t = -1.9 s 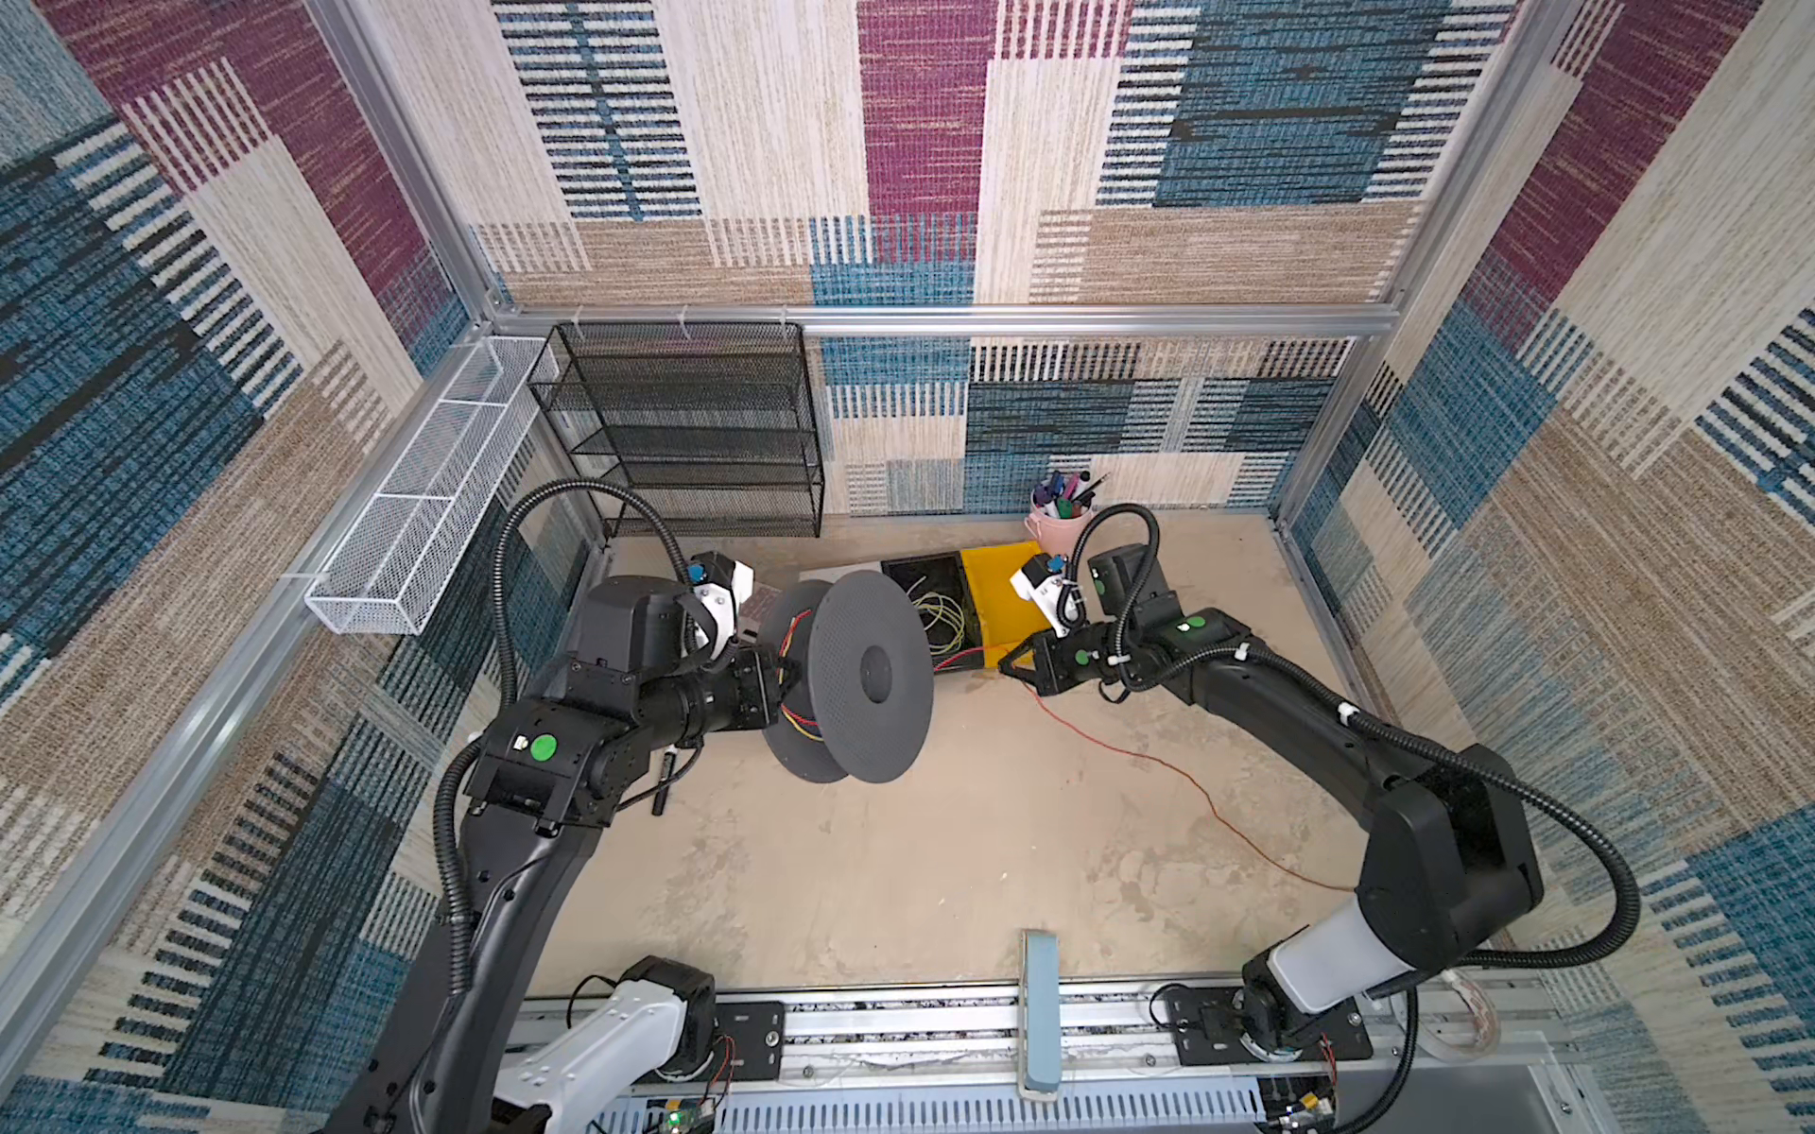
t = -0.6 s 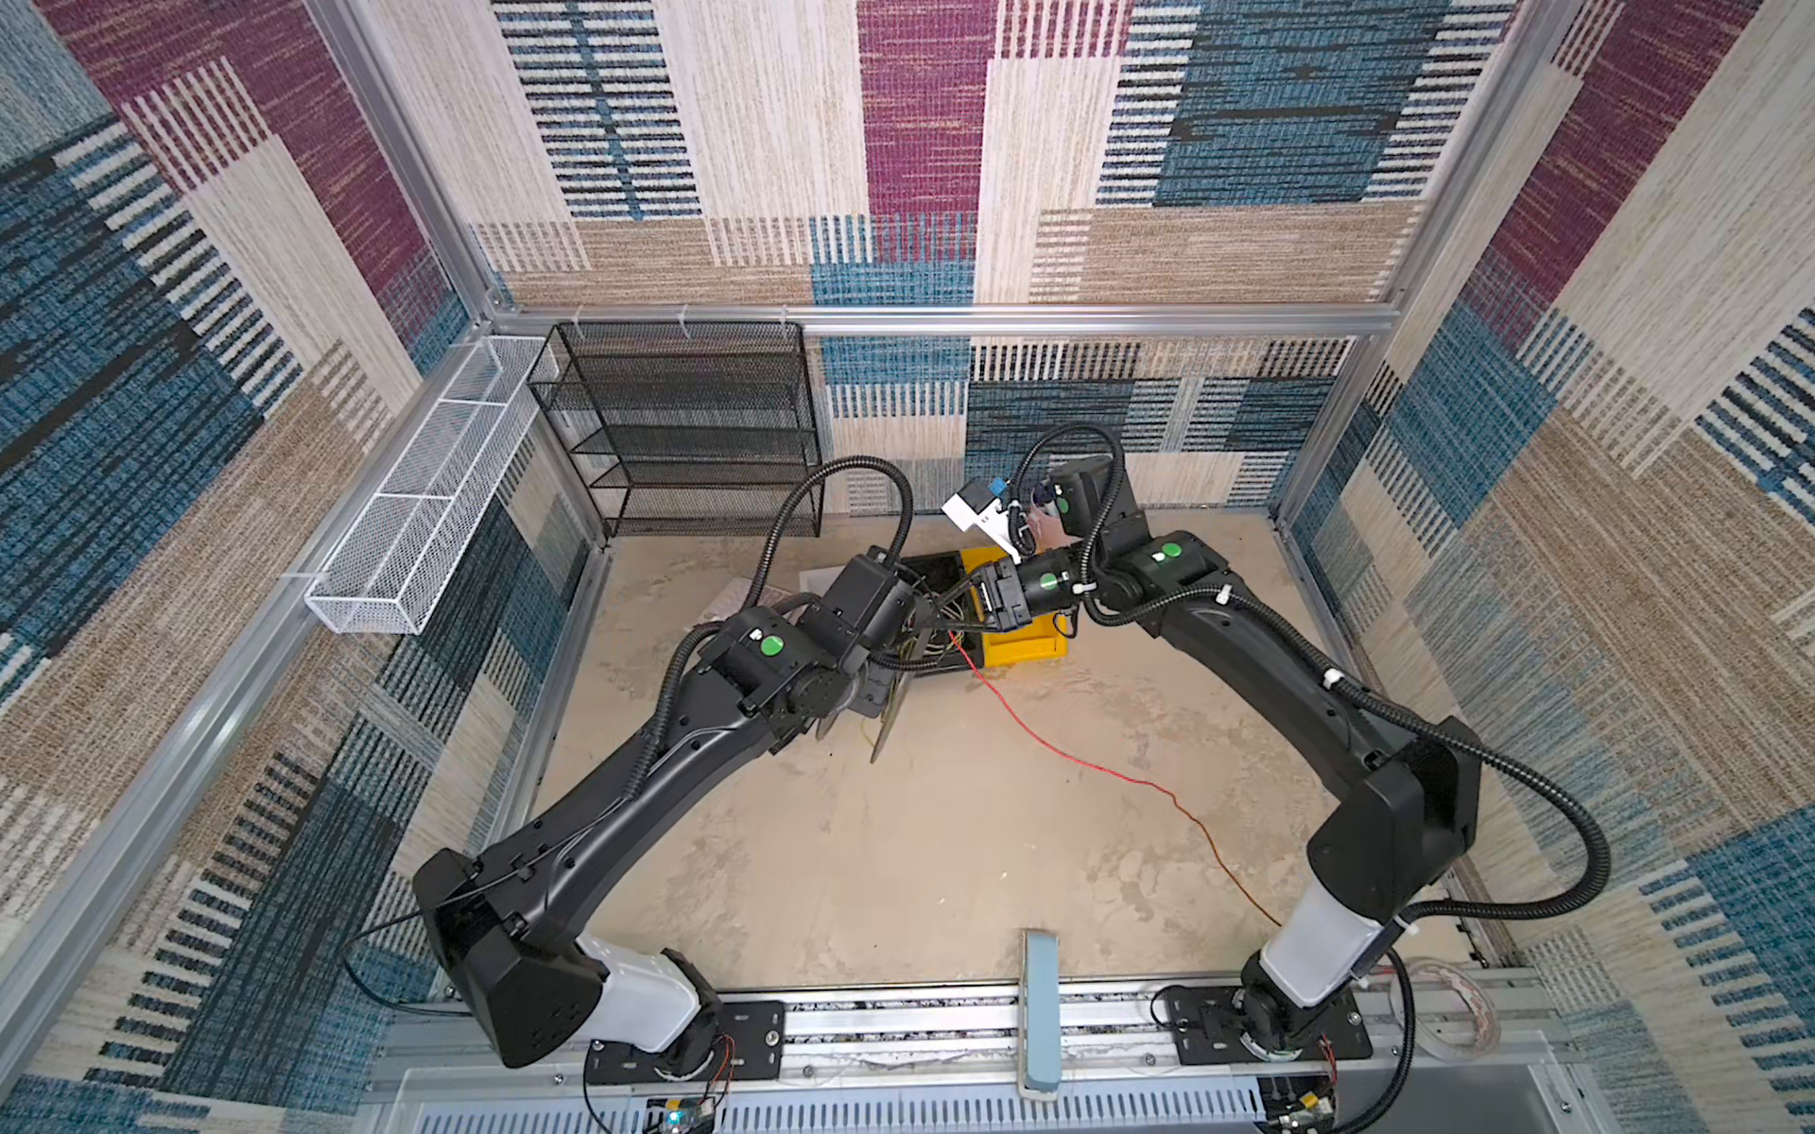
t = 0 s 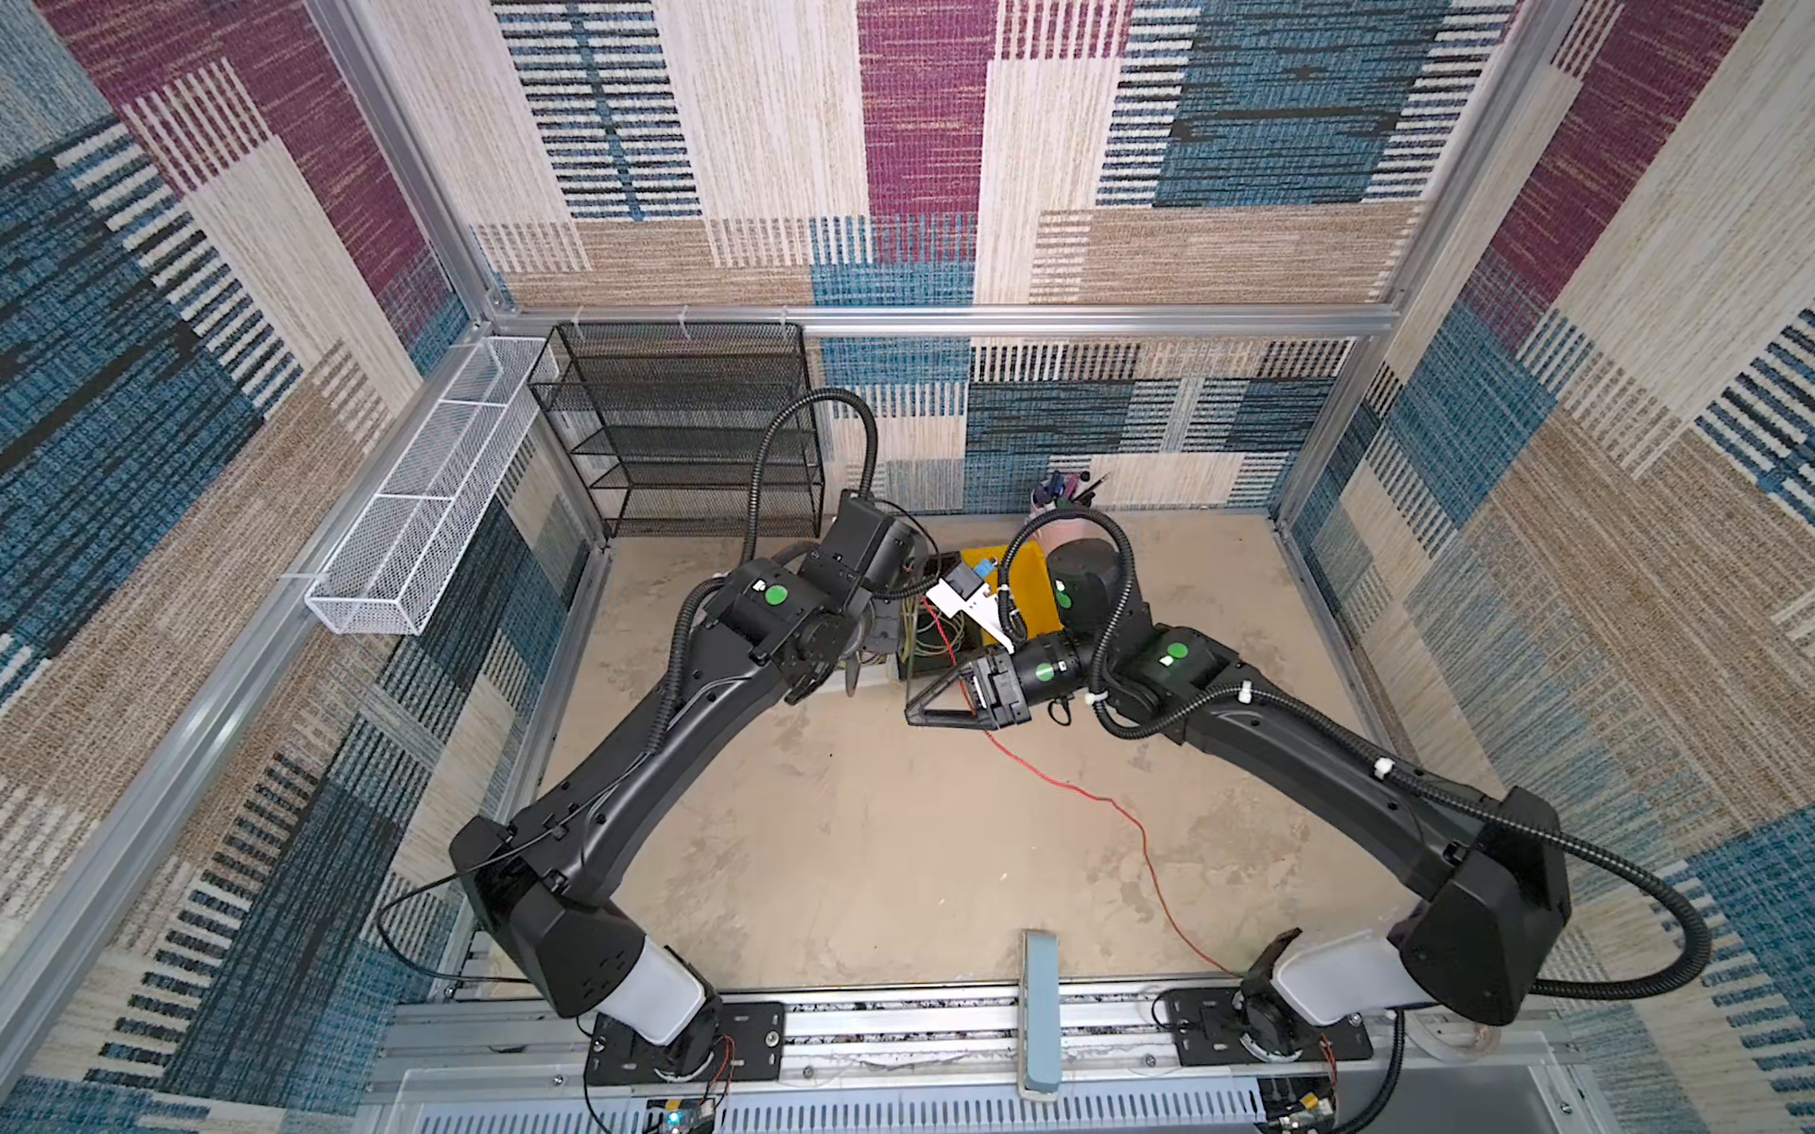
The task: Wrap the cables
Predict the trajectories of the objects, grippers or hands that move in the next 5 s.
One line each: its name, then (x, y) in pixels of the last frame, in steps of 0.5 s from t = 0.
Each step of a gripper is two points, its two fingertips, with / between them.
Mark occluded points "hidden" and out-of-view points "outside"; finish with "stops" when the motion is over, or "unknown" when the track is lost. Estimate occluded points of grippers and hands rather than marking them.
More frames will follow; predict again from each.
grey cable spool: (879, 610) (868, 575) (868, 545) (856, 545) (856, 577) (880, 637) (910, 703) (902, 669) (902, 641) (907, 624) (915, 616)
thin red cable: (1072, 788) (1036, 775) (1005, 767) (1012, 729) (1033, 688) (1059, 670) (1086, 658) (1078, 658) (1106, 765) (1043, 806) (981, 831)
robot's left gripper: (857, 606)/(862, 607) (837, 593)/(842, 592) (813, 558)/(816, 556) (812, 555)/(815, 552) (798, 588)/(800, 586) (831, 688)/(834, 689) (861, 710)/(865, 713) (859, 678)/(862, 681) (849, 650)/(852, 653) (854, 619)/(857, 622) (881, 633)/(886, 634)
robot's right gripper: (909, 714)/(911, 709) (935, 742)/(936, 738) (950, 796)/(950, 796) (973, 779)/(974, 778) (1015, 700)/(1016, 700) (1017, 627)/(1018, 627) (1013, 631)/(1014, 631) (1004, 626)/(1004, 627) (1012, 683)/(1011, 683) (994, 717)/(994, 716) (943, 733)/(943, 733)

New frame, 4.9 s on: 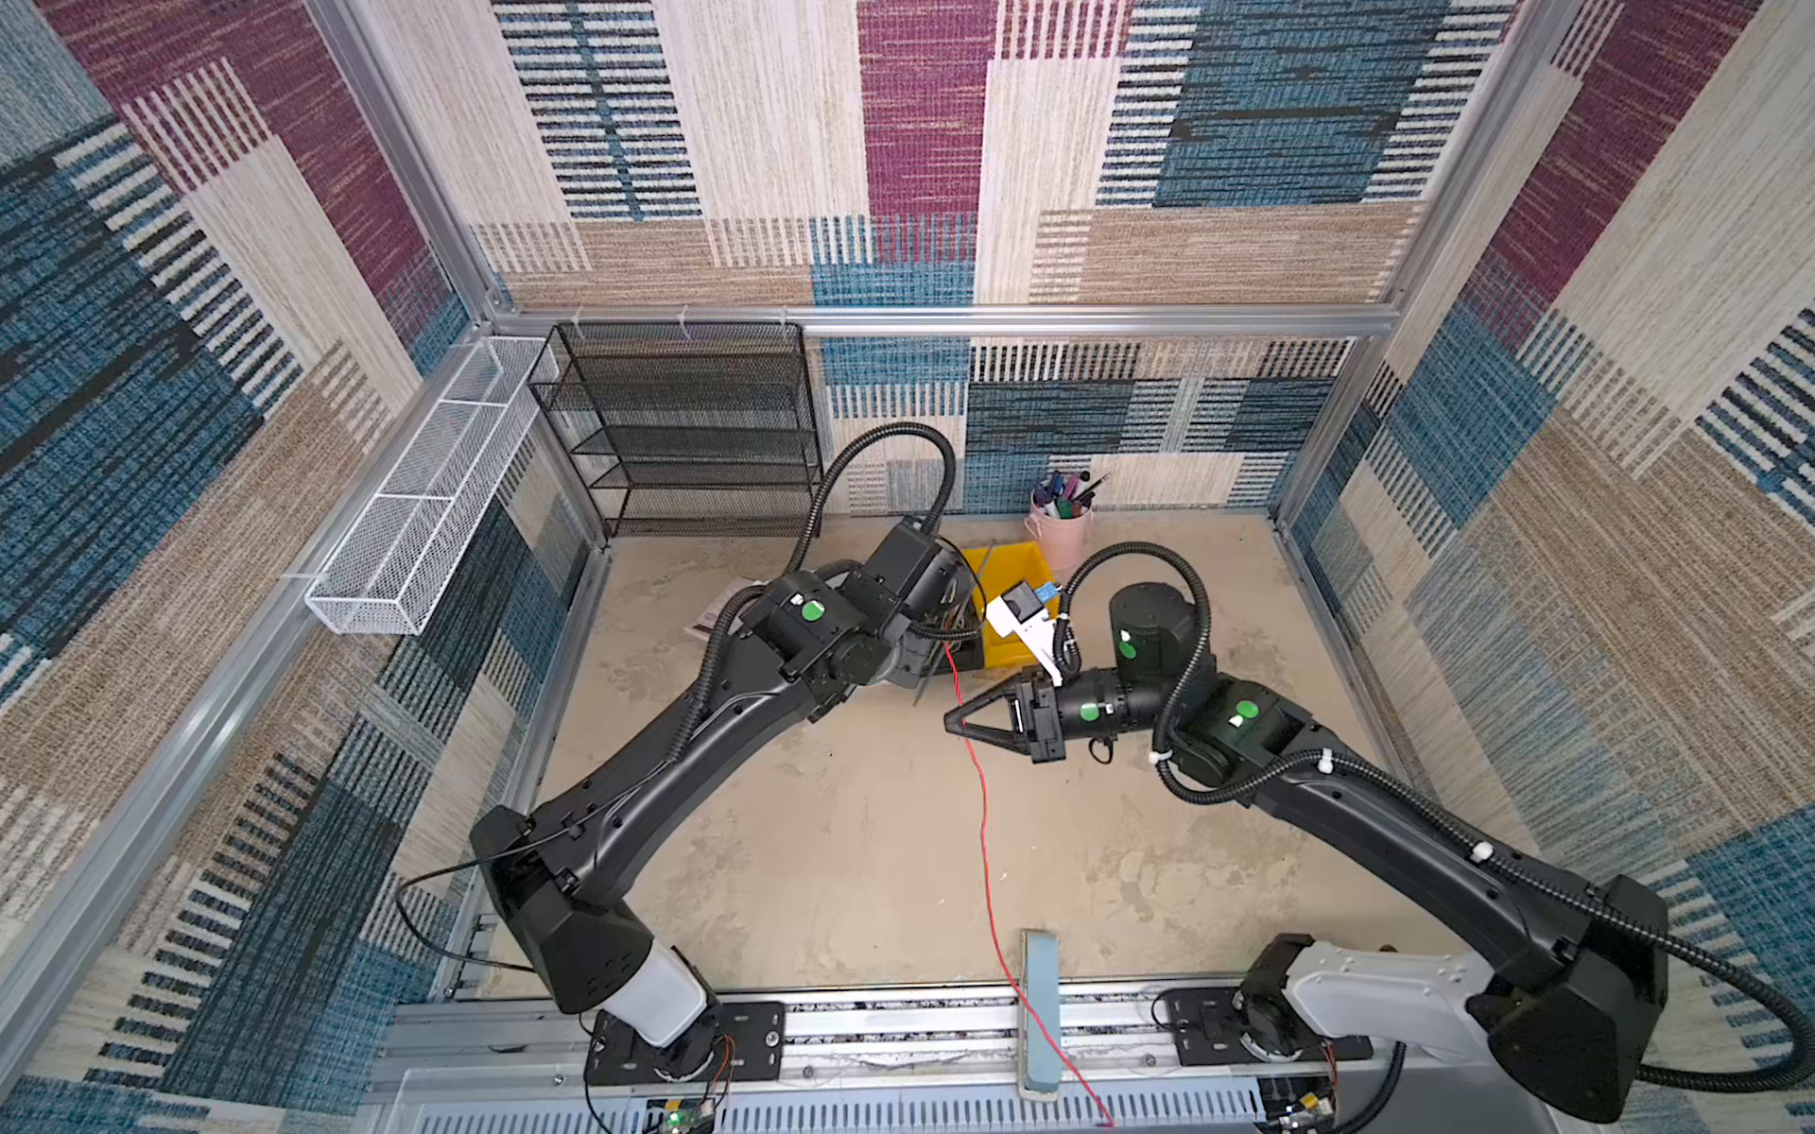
grey cable spool: (913, 615) (925, 618) (926, 588) (923, 558) (896, 530) (881, 530) (869, 535) (880, 611) (896, 693) (901, 710) (906, 644)
thin red cable: (984, 836) (967, 808) (977, 761) (982, 716) (970, 680) (962, 678) (959, 670) (915, 672) (905, 684) (936, 679) (937, 648)
robot's left gripper: (879, 625)/(883, 627) (882, 645)/(887, 644) (889, 607)/(893, 605) (887, 592)/(891, 590) (862, 568)/(866, 567) (844, 566)/(848, 564) (832, 573)/(836, 571) (825, 609)/(829, 609) (836, 719)/(839, 720) (847, 710)/(851, 713) (872, 645)/(876, 646)
robot's right gripper: (945, 729)/(945, 728) (940, 754)/(940, 753) (958, 790)/(963, 782) (958, 815)/(967, 802) (981, 877)/(986, 869) (1006, 898)/(1012, 888) (1029, 902)/(1030, 901) (1059, 791)/(1060, 791) (1045, 606)/(1046, 606) (989, 593)/(989, 592) (930, 666)/(930, 666)

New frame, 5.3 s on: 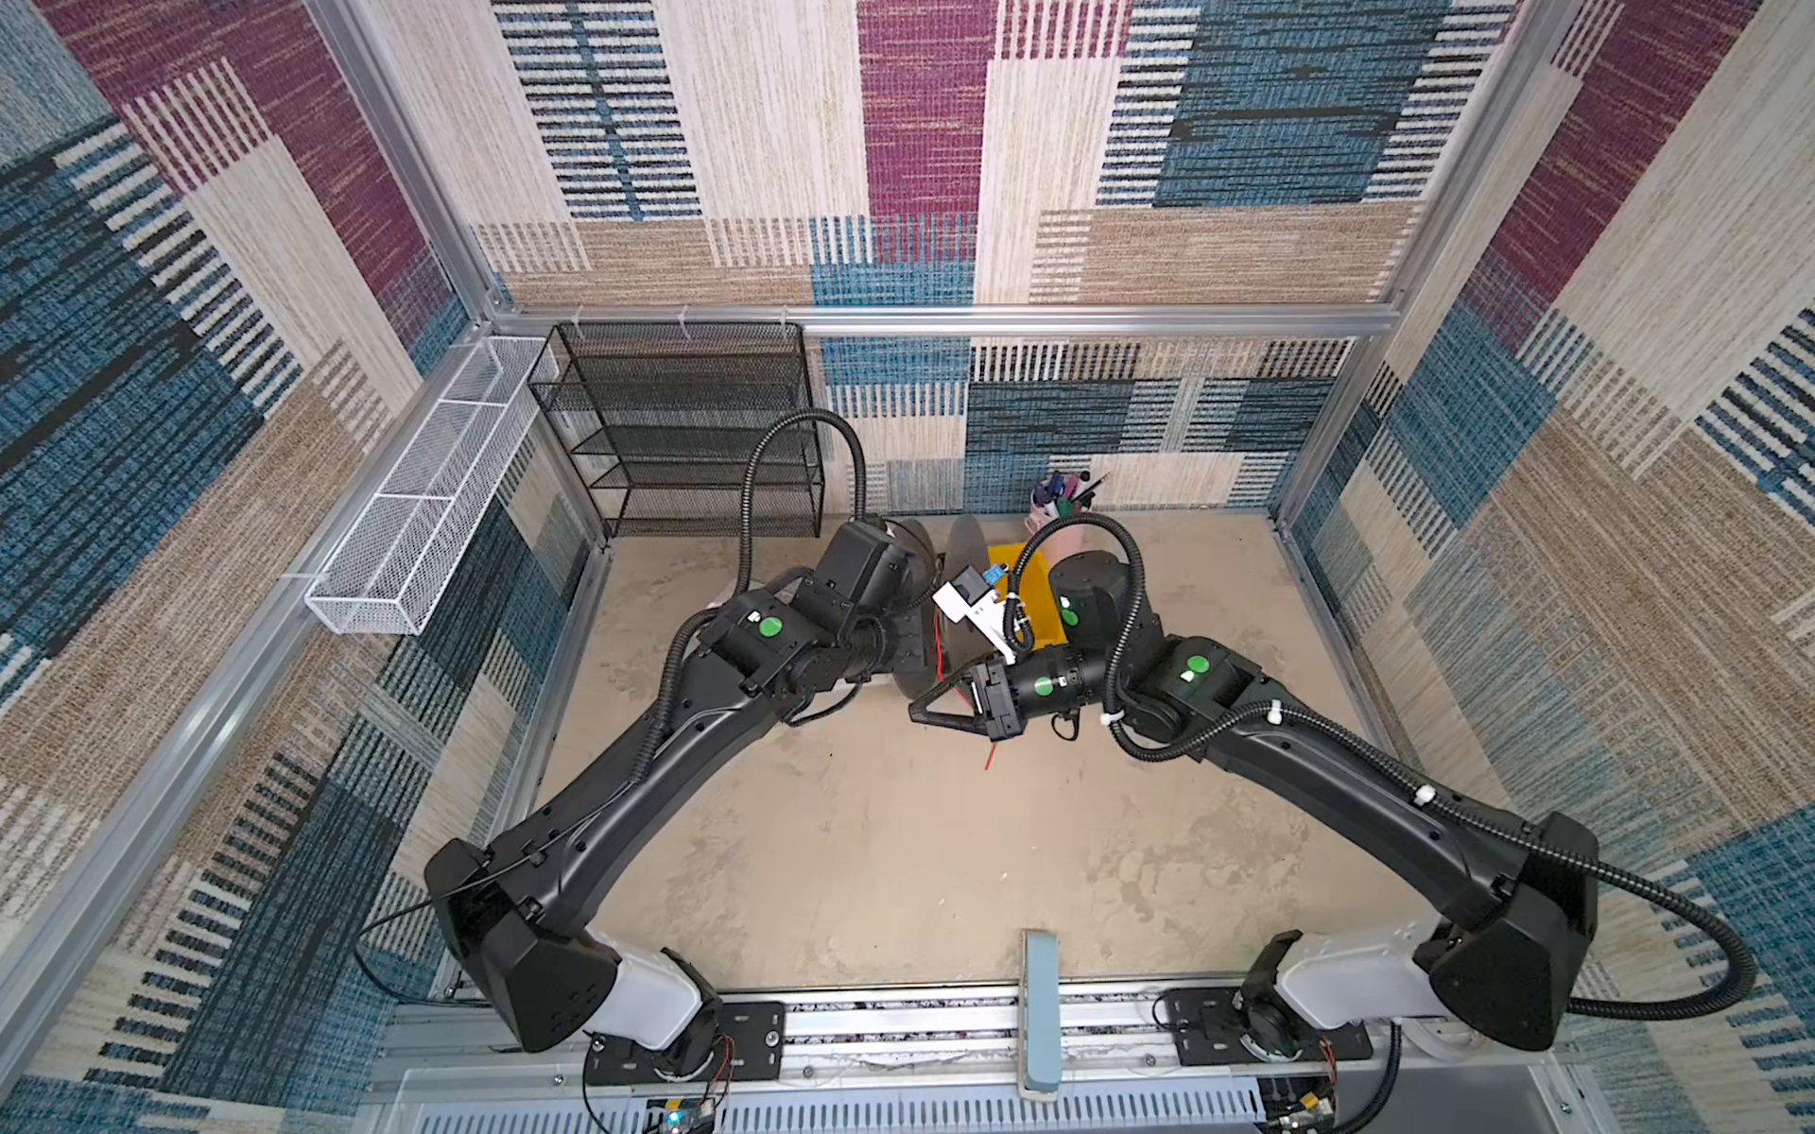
grey cable spool: (930, 607) (927, 578) (927, 592) (928, 602) (920, 617) (913, 633) (910, 660) (894, 674) stops
thin red cable: (939, 641) (913, 632) (907, 649) (907, 653) (897, 656) (886, 666) (875, 682) (874, 672) (888, 662) stops
robot's left gripper: (901, 630)/(906, 630) (893, 614)/(896, 612) (895, 632)/(899, 631) (897, 632)/(901, 631) (882, 648)/(886, 646) (869, 660)/(873, 660) (863, 685)/(867, 685) (839, 692)/(843, 693) stops
robot's right gripper: (910, 716)/(910, 715) (945, 708)/(946, 707) (945, 729)/(953, 717) (941, 734)/(955, 708) (973, 703)/(995, 661) (1080, 573)/(1125, 561) (1056, 524)/(1091, 515) (1020, 510)/(1049, 516) (991, 537)/(1024, 545) (1000, 583)/(1031, 590) (1006, 616)/(1024, 624)

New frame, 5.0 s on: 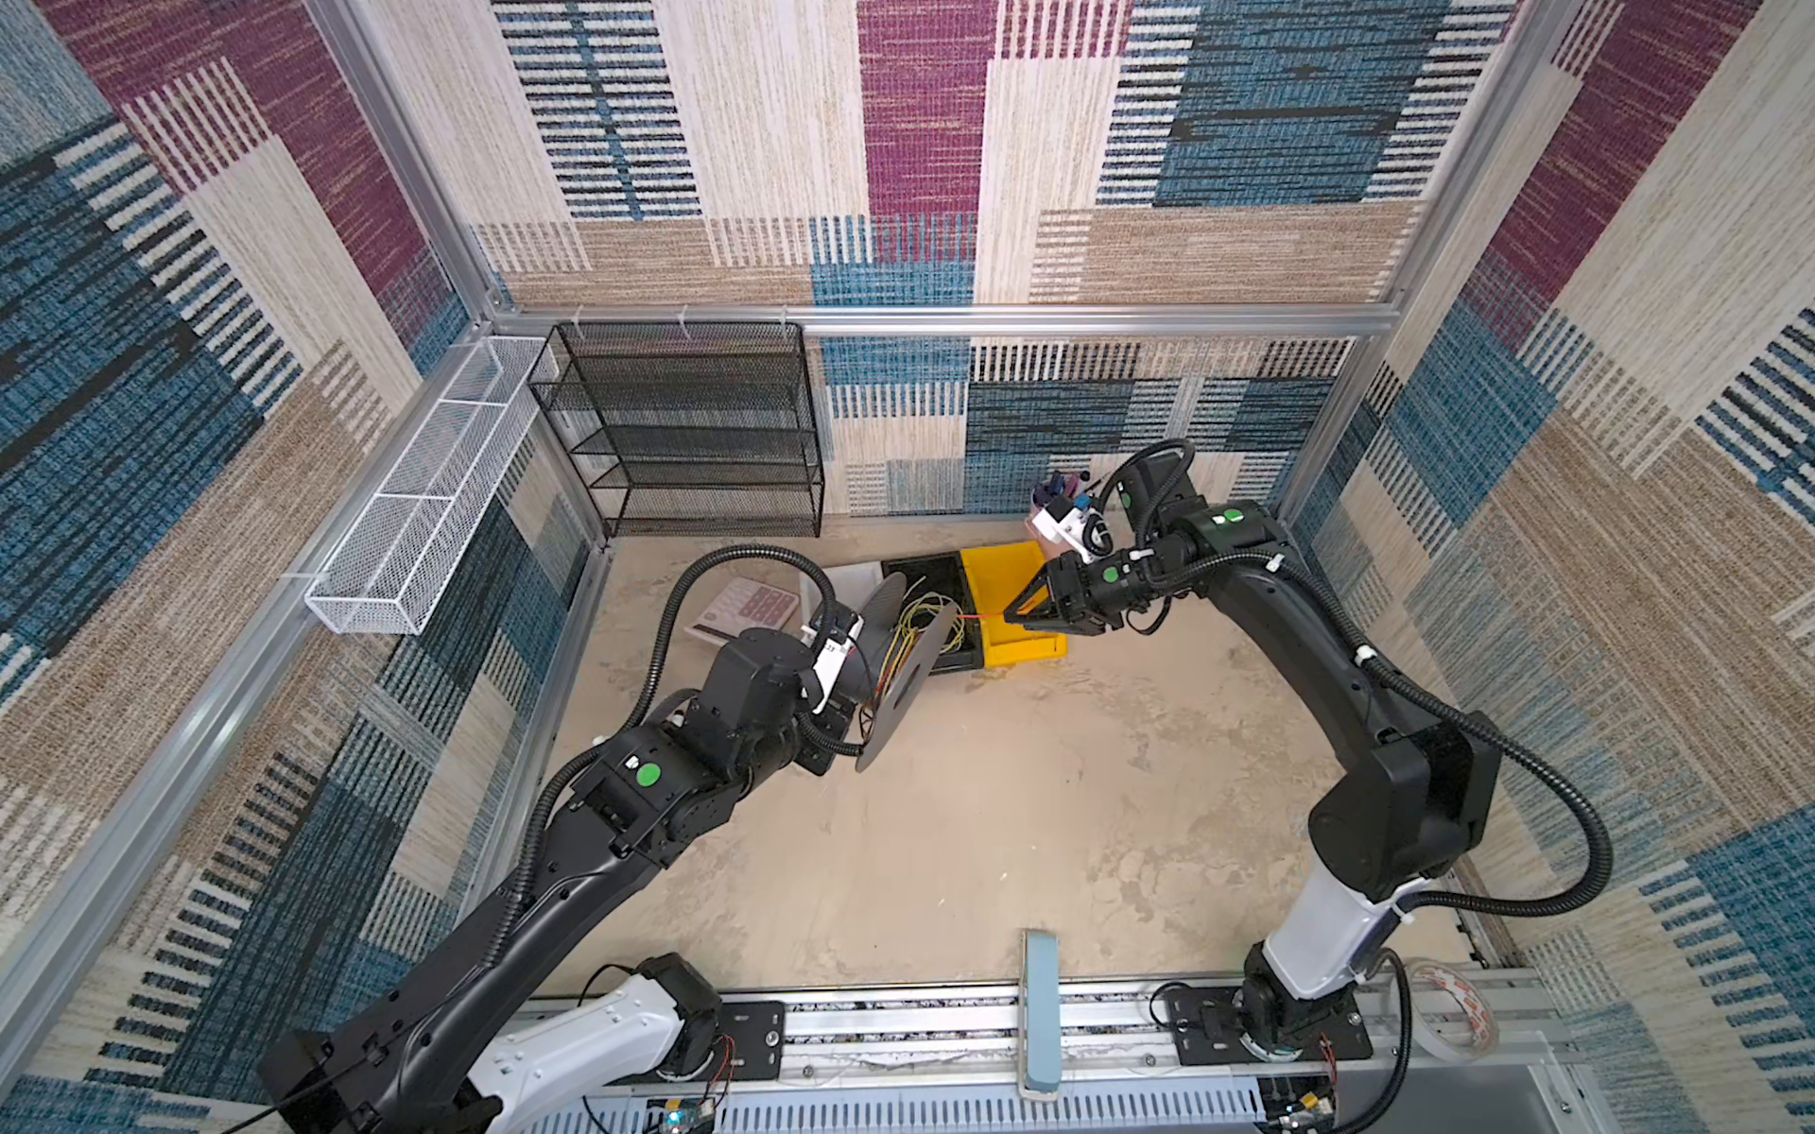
grey cable spool: (888, 672) (888, 675) (890, 678) (890, 678) (892, 676) (899, 668) (911, 644) (916, 590) (928, 573) (946, 551) (958, 587)
thin red cable: (893, 658) (893, 661) (896, 661) (896, 661) (899, 656) (912, 633) (914, 619) (905, 641) (922, 627) (943, 595) (960, 603)
robot's left gripper: (832, 684)/(836, 686) (835, 687)/(839, 689) (835, 689)/(839, 692) (836, 691)/(840, 694) (834, 690)/(839, 693) (841, 681)/(845, 684) (858, 656)/(863, 658) (874, 621)/(878, 620) (891, 615)/(893, 612) (895, 585)/(895, 583) (903, 623)/(903, 622)
robot's right gripper: (1006, 616)/(1024, 624) (1009, 602)/(1026, 616) (1013, 608)/(1021, 619) (1016, 613)/(1017, 615) (1027, 599)/(1028, 600) (1050, 571)/(1051, 571) (974, 568)/(974, 568) (945, 715)/(945, 714) (1023, 722)/(1023, 721) (1063, 649)/(1063, 648) (1072, 610)/(1071, 609)

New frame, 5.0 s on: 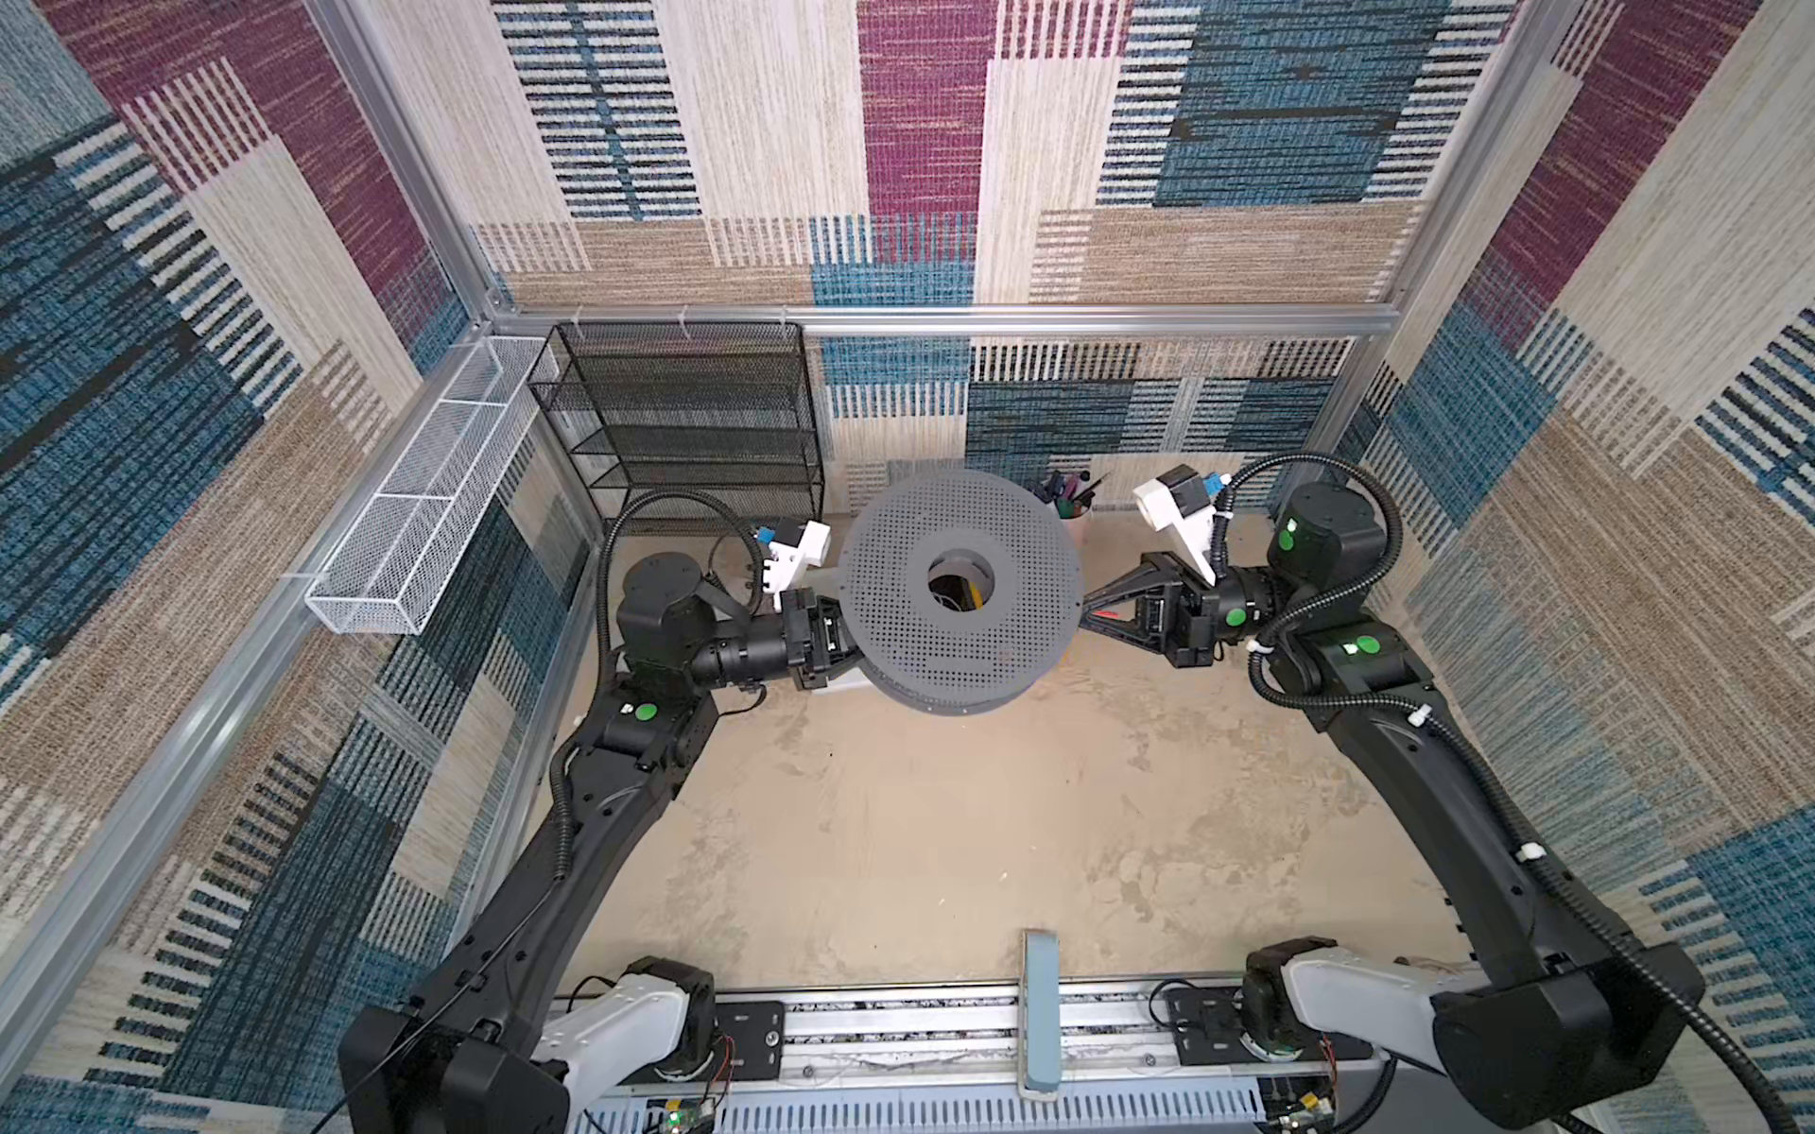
grey cable spool: (959, 590) (959, 619) (984, 645) (1005, 682) (975, 681) (926, 660) (956, 747) (976, 743) (980, 740) (997, 739) (1012, 737)
thin red cable: (961, 604) (962, 623) (986, 642) (1005, 676) (974, 680) (918, 674) (936, 767) (958, 766) (965, 765) (987, 764) (1007, 763)
robot's left gripper: (903, 628)/(904, 626) (910, 677)/(911, 677) (927, 686)/(928, 687) (953, 729)/(954, 730) (910, 707)/(911, 706) (874, 695)/(875, 694) (924, 792)/(926, 790) (937, 777)/(948, 771) (901, 797)/(935, 782) (861, 793)/(918, 777) (739, 742)/(818, 728)
robot's right gripper: (1072, 610)/(1071, 609) (1064, 594)/(1063, 594) (1054, 594)/(1053, 594) (1019, 615)/(1012, 608) (1079, 581)/(1083, 562) (1120, 566)/(1146, 542) (1110, 618)/(1137, 599) (1105, 625)/(1132, 605) (1102, 633)/(1127, 611) (1104, 641)/(1128, 617) (1132, 637)/(1193, 626)

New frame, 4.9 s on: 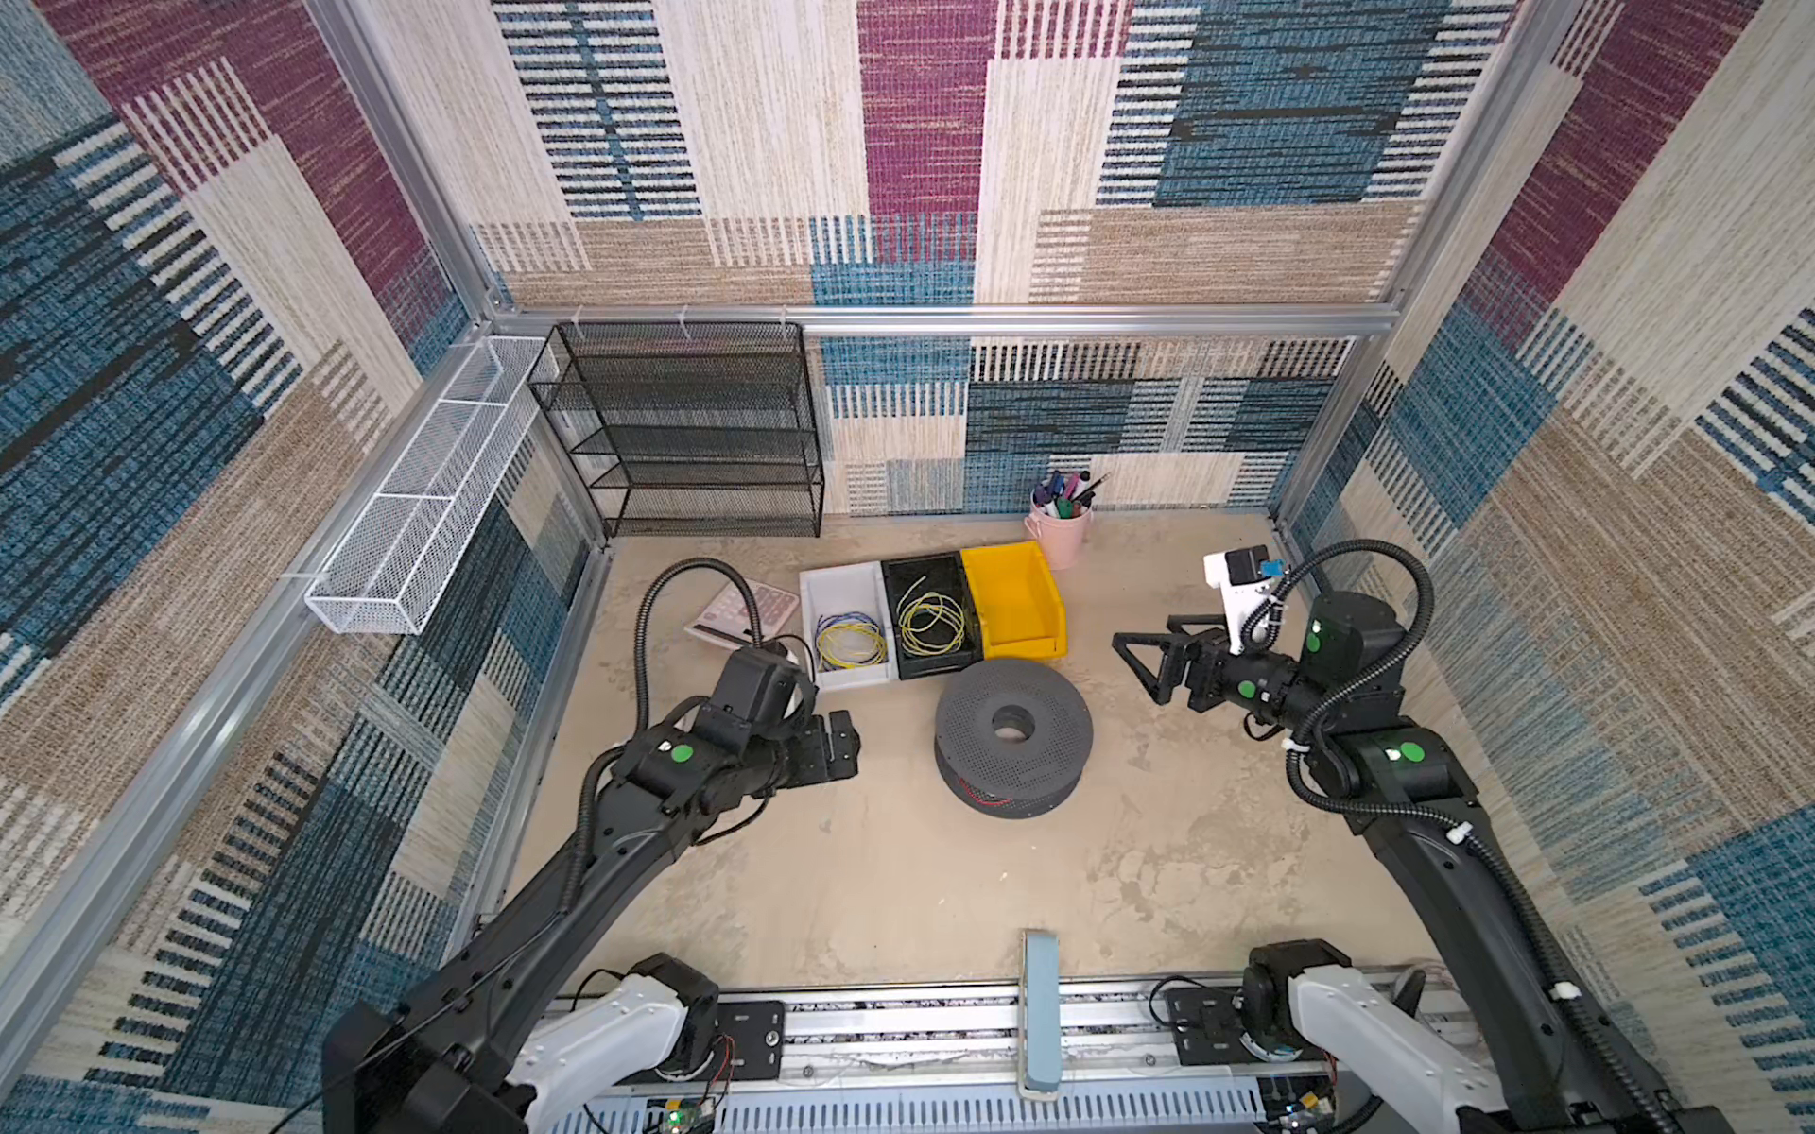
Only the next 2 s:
robot's left gripper: (781, 755)/(856, 742) (684, 721)/(764, 714) (665, 722)/(738, 711) (670, 688)/(741, 678) (667, 687)/(738, 677)
robot's right gripper: (1116, 639)/(1168, 623) (1156, 626)/(1232, 613) (1186, 685)/(1263, 688) (1177, 669)/(1247, 670) (1167, 662)/(1236, 658)

